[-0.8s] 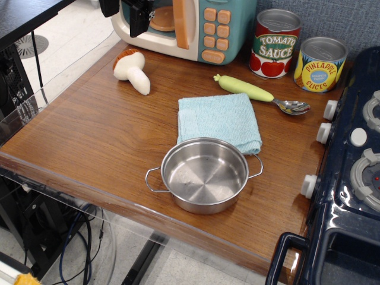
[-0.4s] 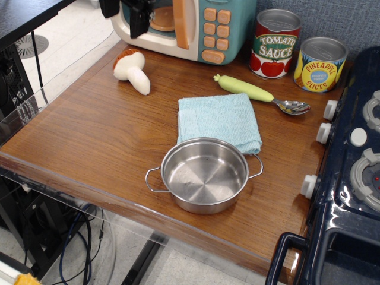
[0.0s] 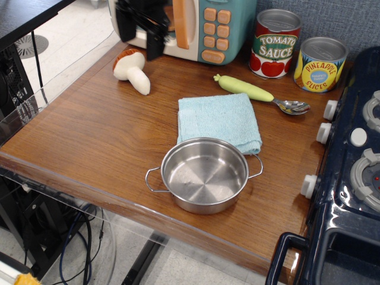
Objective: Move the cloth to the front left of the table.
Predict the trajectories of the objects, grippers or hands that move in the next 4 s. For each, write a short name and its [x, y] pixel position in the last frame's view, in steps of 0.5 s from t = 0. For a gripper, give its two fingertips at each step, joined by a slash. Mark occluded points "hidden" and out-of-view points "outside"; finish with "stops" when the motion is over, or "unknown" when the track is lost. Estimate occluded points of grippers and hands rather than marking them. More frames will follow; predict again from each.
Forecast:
light blue cloth: [218, 123] [218, 123] [218, 123] [218, 123] [218, 123] [199, 123] [159, 124] [110, 136] [88, 145]
black robot gripper: [126, 40]/[153, 59] [161, 57]/[186, 78] [198, 71]/[222, 95] [210, 97]/[232, 122] [212, 113]/[232, 135] [192, 110]/[213, 132] [149, 108]/[174, 129] [98, 117]/[126, 137] [74, 127]/[104, 147]

